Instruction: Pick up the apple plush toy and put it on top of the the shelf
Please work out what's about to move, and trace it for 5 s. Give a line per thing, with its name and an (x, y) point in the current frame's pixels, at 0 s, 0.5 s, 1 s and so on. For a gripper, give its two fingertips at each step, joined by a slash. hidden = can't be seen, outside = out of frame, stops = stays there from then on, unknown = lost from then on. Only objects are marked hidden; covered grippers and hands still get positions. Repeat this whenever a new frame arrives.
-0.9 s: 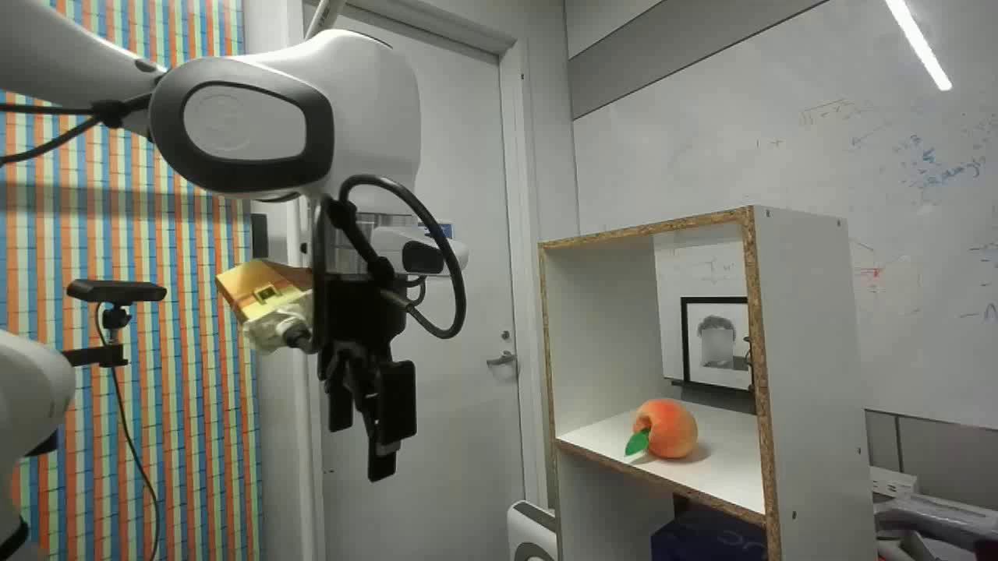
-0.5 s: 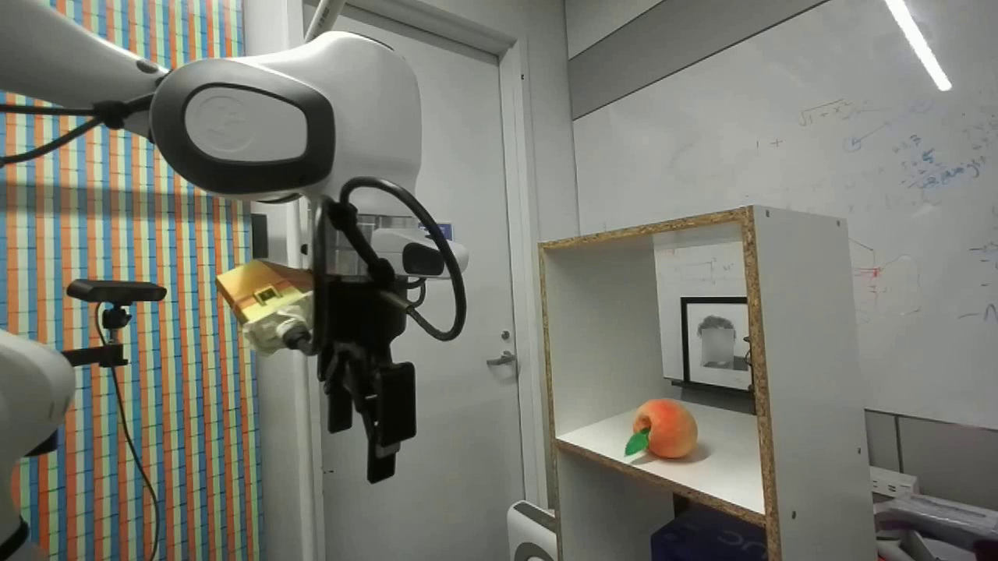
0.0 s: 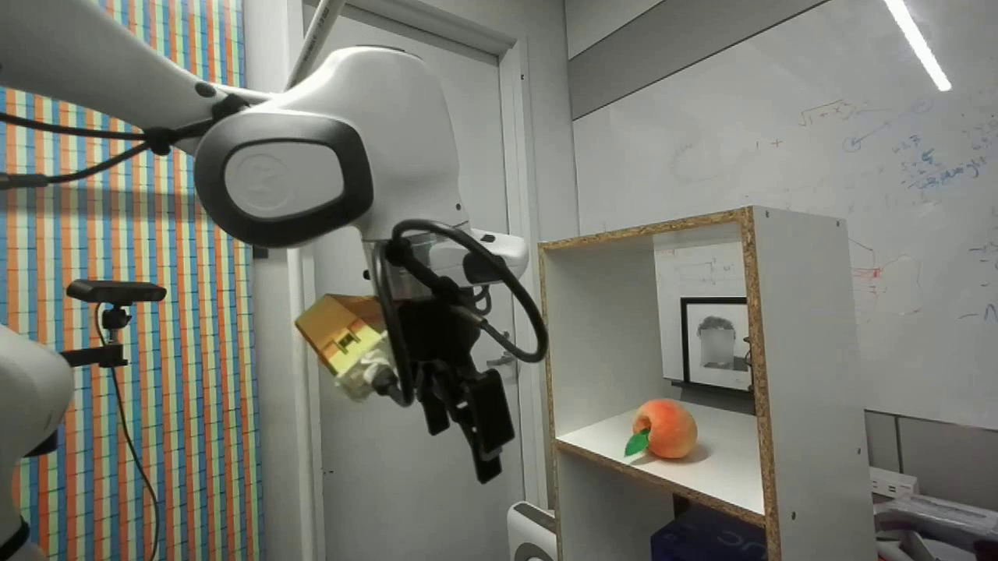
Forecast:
apple plush toy: (664, 429) (664, 429) (664, 429) (664, 429) (667, 430) (618, 448) (560, 400) (547, 248) (612, 183) (656, 194) (660, 199)
gripper: (491, 476)/(443, 434) (573, 491)/(525, 452) (629, 466)/(582, 438) (671, 440)/(625, 414) (683, 446)/(646, 424) (660, 459)/(619, 437) (567, 443)/(526, 415) (551, 249)/(517, 238) (636, 173)/(604, 164) (677, 218)/(651, 204) (672, 222)/(645, 205)

